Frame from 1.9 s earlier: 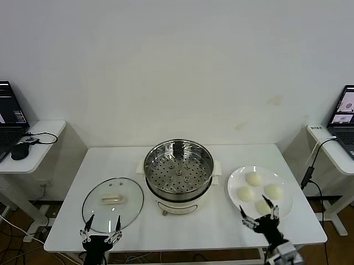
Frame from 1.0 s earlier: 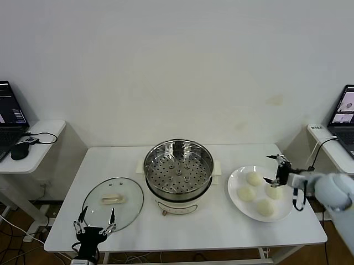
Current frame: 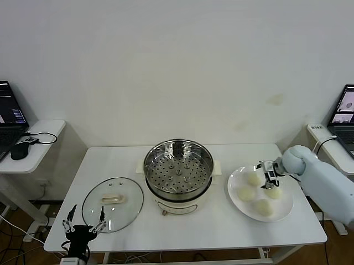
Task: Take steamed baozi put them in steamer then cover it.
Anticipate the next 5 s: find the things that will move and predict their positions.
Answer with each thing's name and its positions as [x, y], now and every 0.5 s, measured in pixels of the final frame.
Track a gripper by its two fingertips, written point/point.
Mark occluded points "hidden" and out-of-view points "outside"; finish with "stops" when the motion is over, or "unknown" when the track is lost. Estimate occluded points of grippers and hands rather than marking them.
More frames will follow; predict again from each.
white baozi: [254, 179] [254, 179] [254, 178] [233, 166] [211, 154] [190, 142] [181, 149] [175, 155] stops
robot's left gripper: [75, 205]/[102, 206] [74, 205]/[101, 206] [73, 205]/[100, 206] [76, 203]/[102, 204] [75, 200]/[102, 202] [70, 200]/[97, 201] [69, 200]/[96, 201] [69, 200]/[96, 200] [67, 200]/[94, 200] [68, 199]/[95, 200] [70, 201]/[97, 202]
robot's right gripper: [257, 170]/[261, 188] [253, 172]/[257, 187] [255, 174]/[258, 185] [253, 160]/[255, 172] [224, 132]/[228, 146] [186, 138]/[194, 150] [171, 151]/[182, 159] [170, 153]/[183, 160] [172, 148]/[188, 159] [205, 144]/[215, 163] [243, 164]/[251, 184]

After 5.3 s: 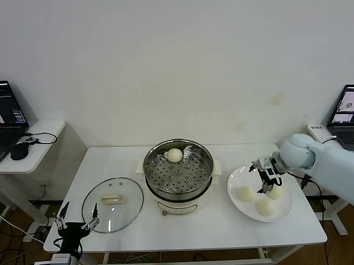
white baozi: [246, 193] [246, 193] [246, 193] [247, 191] [245, 174] [217, 148] [178, 155] [162, 165] [159, 168] stops
robot's left gripper: [68, 202]/[95, 203] [65, 204]/[92, 205] [64, 205]/[91, 205] [64, 205]/[91, 205] [67, 201]/[94, 202] [66, 200]/[93, 201] [63, 198]/[90, 199] [62, 199]/[90, 199] [61, 198]/[89, 199] [65, 199]/[92, 200] [69, 201]/[97, 202]
robot's right gripper: [251, 174]/[258, 194] [246, 183]/[252, 202] [244, 186]/[249, 203] [245, 189]/[248, 202] [249, 171]/[252, 185] [217, 140]/[219, 155] [176, 149]/[178, 163] [161, 160]/[162, 175] [162, 157]/[164, 176] [200, 149]/[208, 169] [251, 169]/[260, 190]

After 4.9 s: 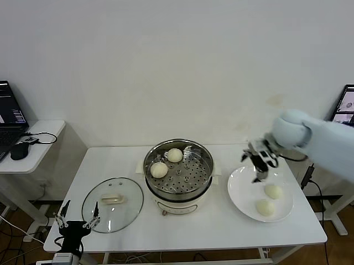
white baozi: [265, 207] [265, 207] [265, 207] [265, 207] [264, 200] [252, 170] [210, 147] [184, 163] [180, 177] [179, 180] [179, 181]
robot's left gripper: [69, 200]/[96, 202] [67, 203]/[95, 204] [66, 204]/[94, 205] [66, 204]/[93, 205] [66, 205]/[93, 205] [66, 202]/[93, 203] [62, 201]/[90, 202] [59, 201]/[87, 200] [59, 201]/[87, 201] [59, 200]/[87, 199] [59, 196]/[88, 197]
robot's right gripper: [243, 164]/[252, 184] [264, 187]/[273, 208] [268, 198]/[275, 218] [265, 201]/[270, 219] [265, 198]/[270, 213] [255, 162]/[259, 177] [207, 139]/[212, 154] [176, 161]/[187, 173] [173, 175]/[187, 184] [171, 171]/[190, 183] [201, 148]/[212, 166]

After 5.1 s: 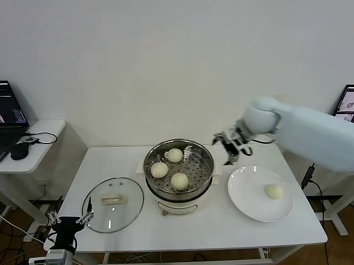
white baozi: [274, 191] [274, 191] [274, 191] [274, 191] [274, 191] [274, 183] [250, 158] [216, 149] [191, 157] [194, 165] [194, 167]
robot's left gripper: [61, 196]/[89, 197] [62, 197]/[90, 198] [58, 199]/[86, 200] [57, 199]/[86, 199] [58, 199]/[86, 200] [58, 198]/[86, 198] [60, 194]/[89, 195] [56, 193]/[85, 193] [50, 193]/[80, 193] [50, 192]/[80, 192] [54, 191]/[83, 191]
robot's right gripper: [212, 147]/[223, 166] [259, 164]/[265, 184] [276, 177]/[282, 196] [276, 184]/[281, 203] [274, 187]/[278, 201] [275, 184]/[278, 196] [256, 153]/[258, 166] [209, 139]/[211, 153] [194, 153]/[195, 167] [196, 158]/[198, 174] [193, 148]/[193, 168]

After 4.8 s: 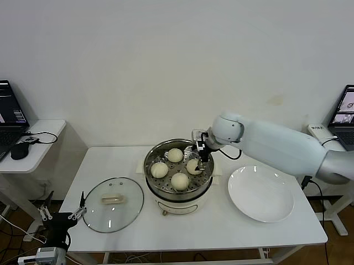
glass lid with cream handle: [113, 205] [113, 205] [113, 205] [113, 205] [113, 205] [113, 205] [113, 205] [110, 202] [102, 195] [94, 188] [96, 179]
robot's left gripper: [51, 191]/[81, 191] [57, 192]/[86, 192] [63, 193]/[91, 193] [61, 193]/[86, 199] [83, 197]/[95, 209] [100, 189]/[106, 202] [105, 183]/[111, 196] [107, 180]/[112, 191] [109, 184]/[111, 188] [100, 180]/[100, 181] [82, 155]/[83, 157]
robot's right gripper: [194, 152]/[196, 171] [192, 142]/[187, 162] [215, 132]/[198, 148] [273, 163]/[250, 168] [291, 197]/[267, 197] [291, 212]/[266, 211] [290, 218]/[266, 217] [289, 221]/[264, 220] [286, 221]/[262, 221] [284, 220]/[260, 220] [281, 218]/[257, 219]

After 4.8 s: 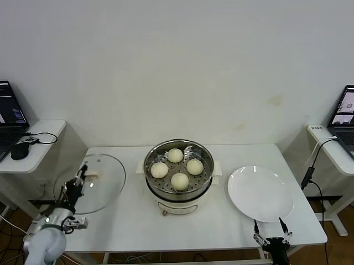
glass lid with cream handle: [90, 184] [106, 172] [131, 167] [158, 162] [169, 164] [177, 166] stops
robot's left gripper: [87, 167]/[88, 168] [88, 144]/[89, 145] [125, 145]/[125, 146] [154, 140]/[154, 141] [170, 140]/[170, 141] [175, 144]/[175, 146] [177, 146]/[177, 147] [175, 143]/[176, 150] [161, 152]/[168, 169] [120, 180]/[143, 191] [91, 213]/[116, 214]
robot's right gripper: [281, 219]/[257, 220] [281, 217]/[257, 219] [281, 215]/[256, 217] [276, 216]/[252, 219] [274, 219]/[251, 223] [272, 221]/[249, 224] [271, 221]/[248, 225] [270, 222]/[248, 226] [268, 222]/[246, 226] [264, 221]/[242, 226] [257, 220]/[235, 226]

